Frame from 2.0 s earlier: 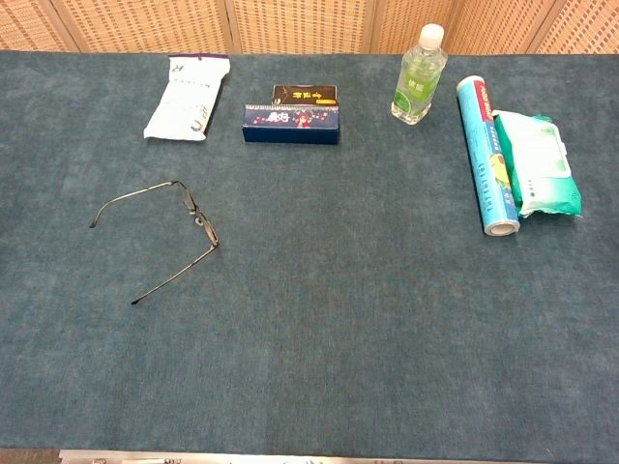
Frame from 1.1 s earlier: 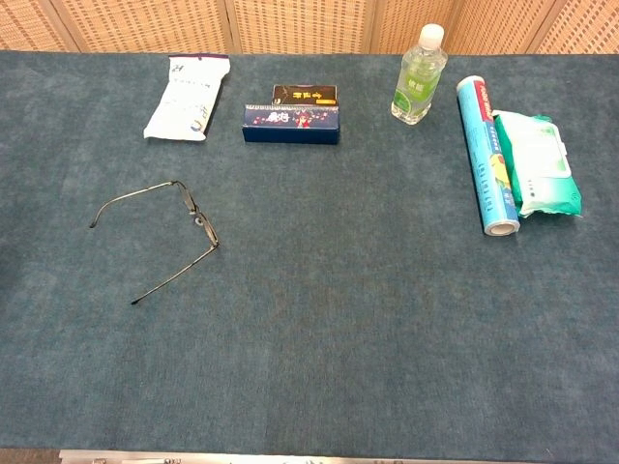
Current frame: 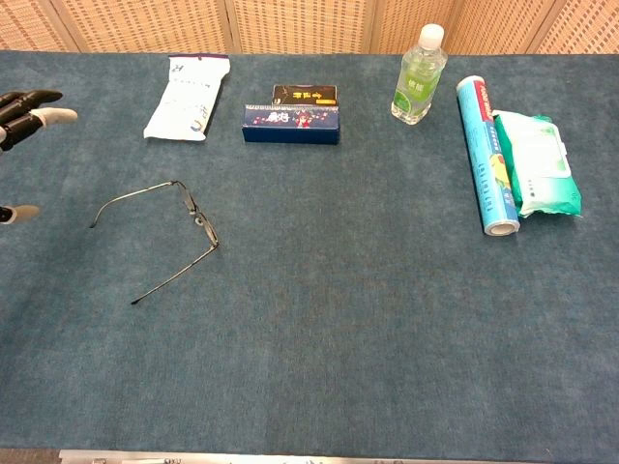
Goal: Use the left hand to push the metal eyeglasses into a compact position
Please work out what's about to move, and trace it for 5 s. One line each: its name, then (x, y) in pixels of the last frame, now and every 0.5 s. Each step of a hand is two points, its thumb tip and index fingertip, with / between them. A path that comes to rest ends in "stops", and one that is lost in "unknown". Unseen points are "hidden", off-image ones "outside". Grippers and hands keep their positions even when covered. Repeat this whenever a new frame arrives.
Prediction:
metal eyeglasses: (168, 229) (168, 229) (168, 229) (168, 229) (168, 229) (167, 229) (156, 230) (130, 232) (103, 237) (95, 240) (95, 240)
left robot hand: (37, 210)/(74, 116) (75, 221)/(121, 155) (113, 185)/(157, 165) (139, 188)/(185, 181) (160, 196)/(204, 192) (165, 196)/(205, 196) (143, 197)/(179, 195) (107, 198)/(142, 195) (63, 200)/(98, 195) (44, 200)/(78, 196) (21, 180)/(62, 167)

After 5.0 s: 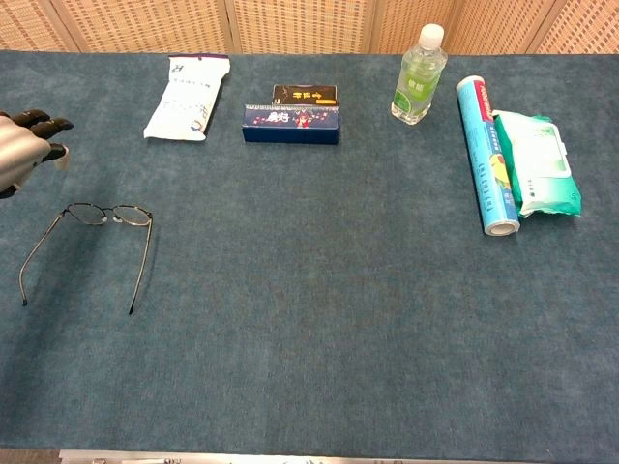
metal eyeglasses: (95, 240) (95, 240) (95, 240) (95, 240) (95, 240) (95, 240) (94, 238) (93, 227) (103, 195) stops
left robot hand: (21, 180)/(62, 167) (7, 178)/(32, 208) (35, 176)/(64, 211) (41, 182)/(69, 216) (54, 188)/(80, 222) (56, 187)/(82, 220) (56, 186)/(82, 218) (64, 184)/(87, 216) (82, 175)/(105, 206) (60, 139)/(91, 173) (2, 89)/(45, 122)

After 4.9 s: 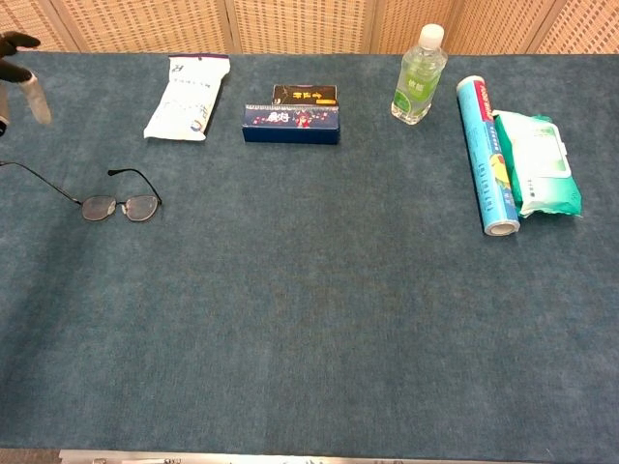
metal eyeglasses: (103, 195) (103, 195) (103, 195) (103, 195) (105, 195) (112, 196) (119, 198) stops
left robot hand: (2, 89)/(45, 122) outside outside (0, 161)/(0, 60) (20, 157)/(12, 59) (53, 160)/(47, 66) (80, 172)/(79, 82) (96, 185)/(99, 101) (102, 192)/(107, 109) (86, 175)/(83, 80) (81, 153)/(75, 40)

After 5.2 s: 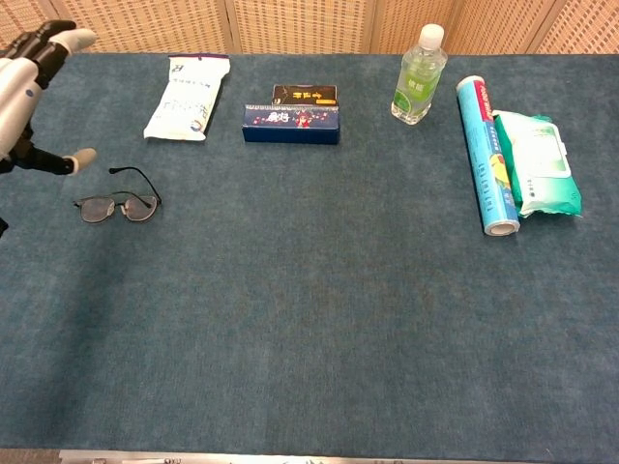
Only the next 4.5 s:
metal eyeglasses: (120, 200) (120, 200) (120, 200) (118, 201) (117, 203) (118, 208) (120, 210) stops
left robot hand: (94, 153)/(95, 37) (140, 160)/(152, 56) (131, 159)/(141, 57) (110, 165)/(118, 68) (98, 174)/(104, 83) (93, 192)/(98, 105) (94, 202)/(100, 121) (100, 205)/(106, 125) (96, 199)/(100, 115) outside

